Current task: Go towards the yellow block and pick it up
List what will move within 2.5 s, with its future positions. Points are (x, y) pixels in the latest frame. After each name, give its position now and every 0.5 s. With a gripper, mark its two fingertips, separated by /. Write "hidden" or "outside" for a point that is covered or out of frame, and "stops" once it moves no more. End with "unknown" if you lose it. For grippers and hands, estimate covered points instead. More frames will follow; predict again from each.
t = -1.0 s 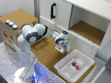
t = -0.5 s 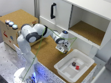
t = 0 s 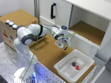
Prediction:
yellow block: (61, 46) (62, 38) (62, 41) (62, 44) (61, 48) (60, 52)
gripper: (64, 45)/(63, 44) (64, 37)/(62, 36) (64, 36)/(62, 34) (64, 41)/(62, 40) (64, 47)/(62, 46) (62, 51)/(61, 50)

